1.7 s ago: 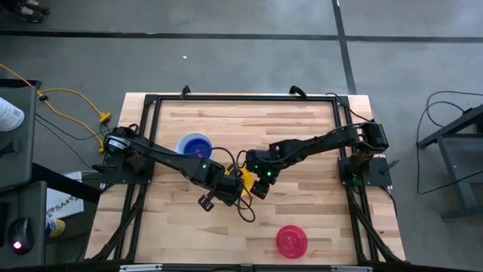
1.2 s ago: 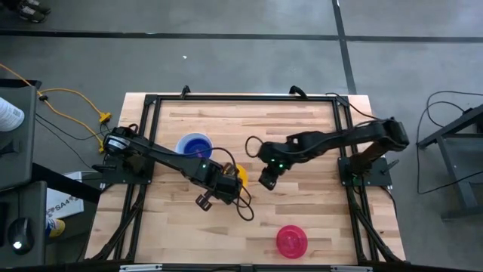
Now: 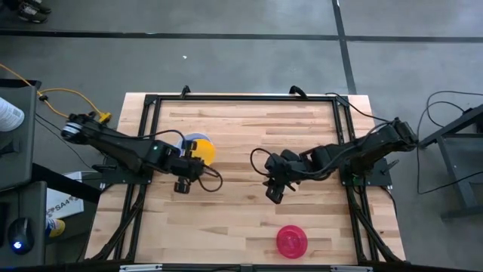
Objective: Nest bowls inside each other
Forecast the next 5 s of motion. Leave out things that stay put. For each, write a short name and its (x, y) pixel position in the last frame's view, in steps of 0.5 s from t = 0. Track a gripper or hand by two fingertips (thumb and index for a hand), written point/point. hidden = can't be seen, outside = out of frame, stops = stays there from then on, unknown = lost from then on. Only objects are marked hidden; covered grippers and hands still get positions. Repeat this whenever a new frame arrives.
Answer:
robot's left gripper: (199, 168)/(199, 168) (194, 164)/(194, 164) (194, 163)/(194, 163) (199, 159)/(199, 159) (198, 159)/(198, 160) (198, 160)/(198, 163) (196, 164)/(196, 167) (202, 161)/(202, 164) (206, 166)/(205, 170) (208, 176)/(207, 180) (204, 187)/(203, 190)
robot's right gripper: (264, 183)/(267, 177) (262, 183)/(265, 177) (259, 183)/(262, 177) (258, 184)/(260, 178) (258, 187)/(261, 181) (258, 187)/(261, 181) (259, 189)/(261, 182) (259, 189)/(261, 182) (265, 190)/(268, 184) (273, 204)/(277, 199) (291, 218)/(297, 214)

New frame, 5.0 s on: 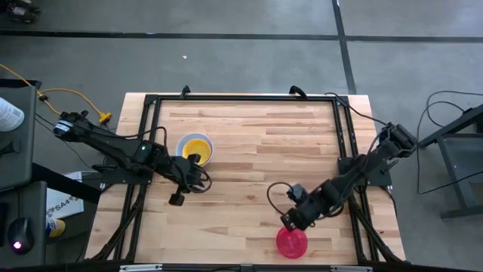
pink translucent bowl: (291, 242) (291, 242) (291, 242) (291, 242) (291, 242) (291, 242) (291, 242) (281, 228) (270, 215) (263, 200) (257, 185)
robot's right gripper: (291, 218)/(297, 214) (299, 234)/(305, 230) (304, 237)/(309, 234) (304, 236)/(310, 233) (299, 232)/(304, 229) (300, 234)/(305, 230) (302, 234)/(305, 232) (303, 232)/(303, 232) (290, 214)/(290, 214) (264, 183)/(264, 183) (264, 170)/(264, 170)

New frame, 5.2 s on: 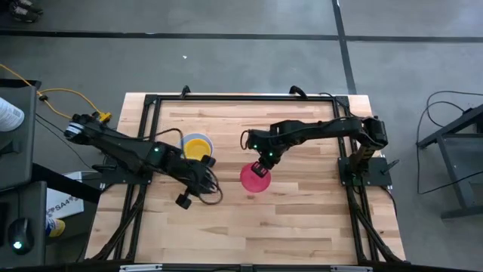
pink translucent bowl: (255, 178) (254, 178) (253, 178) (252, 180) (251, 183) (250, 184) (250, 184) (248, 183) (243, 182) (231, 173) (215, 161)
robot's left gripper: (214, 189)/(211, 192) (227, 189)/(225, 193) (236, 190)/(233, 193) (239, 187)/(237, 191) (240, 186)/(238, 190) (239, 188)/(236, 191) (238, 190)/(238, 191) (236, 191)/(236, 191) (233, 189)/(232, 189) (228, 187)/(228, 187) (218, 178)/(218, 178)
robot's right gripper: (265, 167)/(265, 167) (264, 168)/(264, 168) (263, 167)/(263, 167) (260, 167)/(260, 167) (259, 170)/(259, 170) (258, 172)/(258, 172) (257, 172)/(257, 172) (255, 174)/(255, 174) (254, 177)/(255, 174) (254, 188)/(257, 184) (259, 201)/(262, 196)

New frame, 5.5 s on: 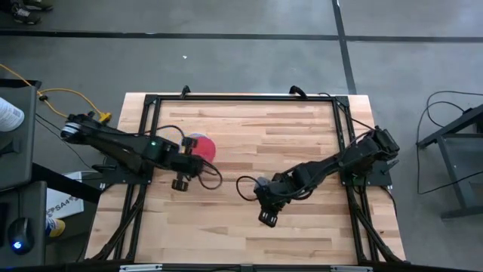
robot's left gripper: (199, 166)/(199, 166) (188, 164)/(188, 164) (194, 161)/(194, 161) (194, 163)/(194, 163) (197, 163)/(197, 165) (202, 160)/(201, 162) (195, 158)/(194, 161) (179, 154)/(178, 157) (171, 154)/(171, 157) stops
robot's right gripper: (263, 211)/(265, 205) (257, 211)/(260, 206) (255, 212)/(257, 206) (255, 212)/(257, 206) (254, 212)/(257, 206) (250, 205)/(252, 199) (248, 189)/(250, 183) (253, 175)/(256, 169) (264, 171)/(266, 165) (273, 174)/(275, 168) (275, 179)/(276, 173)

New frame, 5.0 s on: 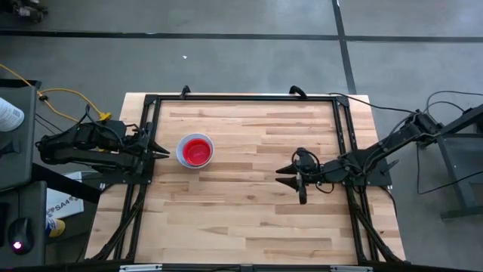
robot's left gripper: (170, 153)/(170, 155) (172, 148)/(172, 151) (173, 146)/(172, 149) (176, 146)/(176, 149) (179, 146)/(179, 149) (179, 146)/(179, 149) (179, 146)/(179, 149) (179, 146)/(179, 149) (179, 147)/(179, 149) (179, 147)/(179, 149) (187, 163)/(186, 166)
robot's right gripper: (275, 179)/(276, 173) (279, 187)/(278, 181) (289, 187)/(287, 181) (299, 184)/(296, 178) (301, 188)/(298, 182) (304, 187)/(302, 181) (307, 186)/(304, 180) (313, 194)/(309, 188) stops

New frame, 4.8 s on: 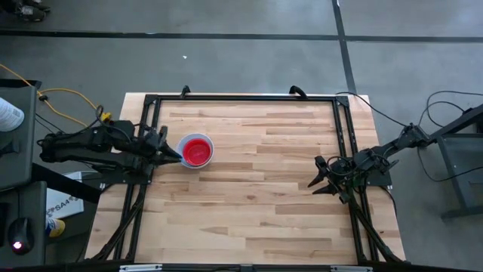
human hand: outside outside outside outside outside outside outside outside outside (0, 267)/(4, 250) (0, 251)/(4, 230)
robot's left gripper: (182, 156)/(181, 159) (191, 167)/(190, 169) (186, 168)/(185, 170) (190, 162)/(189, 165) stops

